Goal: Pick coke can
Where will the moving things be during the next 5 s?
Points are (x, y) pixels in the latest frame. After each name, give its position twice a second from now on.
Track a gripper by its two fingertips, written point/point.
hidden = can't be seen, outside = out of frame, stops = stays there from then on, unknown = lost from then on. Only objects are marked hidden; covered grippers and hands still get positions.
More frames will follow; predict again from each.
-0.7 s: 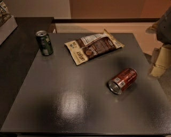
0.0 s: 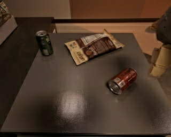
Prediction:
red coke can: (123, 81) (123, 81) (123, 81) (123, 81) (123, 81) (123, 81) (123, 81) (123, 81) (122, 79) (120, 74) (119, 64)
robot gripper: (146, 31)/(150, 77) (139, 34)/(147, 79) (133, 39)/(145, 83) (125, 46)/(144, 88) (118, 52)/(142, 94) (116, 58)/(140, 95) (114, 63)/(138, 96) (114, 70)/(132, 94) (115, 71)/(127, 88) (114, 67)/(125, 83) (114, 56)/(125, 73)

